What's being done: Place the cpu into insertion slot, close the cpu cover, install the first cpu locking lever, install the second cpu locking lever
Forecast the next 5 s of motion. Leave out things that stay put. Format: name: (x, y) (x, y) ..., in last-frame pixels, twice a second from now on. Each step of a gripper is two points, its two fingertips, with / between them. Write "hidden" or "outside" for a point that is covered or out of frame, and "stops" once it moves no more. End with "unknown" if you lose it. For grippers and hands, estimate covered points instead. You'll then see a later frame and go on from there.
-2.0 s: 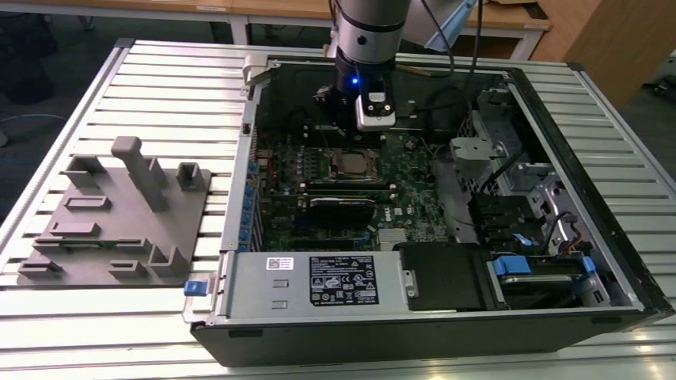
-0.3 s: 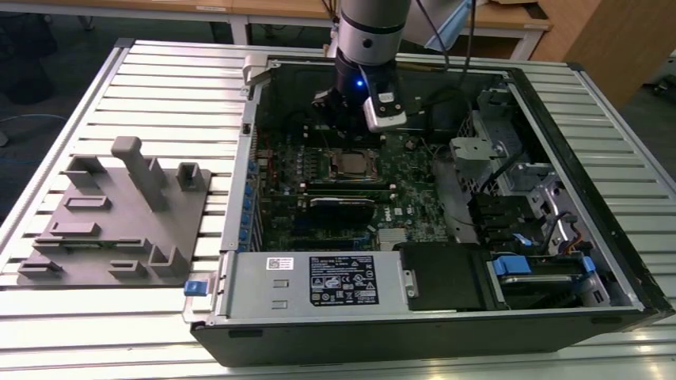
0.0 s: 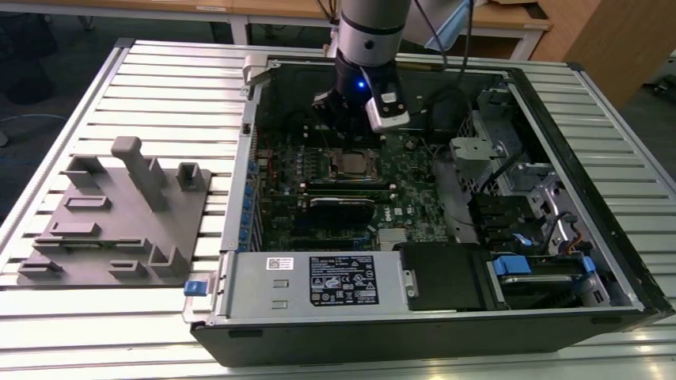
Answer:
gripper: (348, 150)/(347, 149) (347, 151)/(347, 151) (347, 151)/(347, 151) (347, 153)/(347, 153) (348, 155)/(348, 155) (347, 156)/(346, 156) (345, 159)/(345, 159) (344, 160)/(344, 160) (342, 161)/(342, 161) stops

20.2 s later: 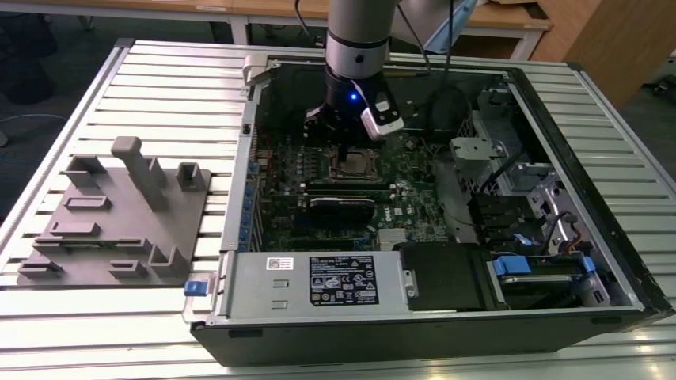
gripper: (342, 160)/(341, 160) (344, 160)/(343, 160) (351, 161)/(351, 160) stops

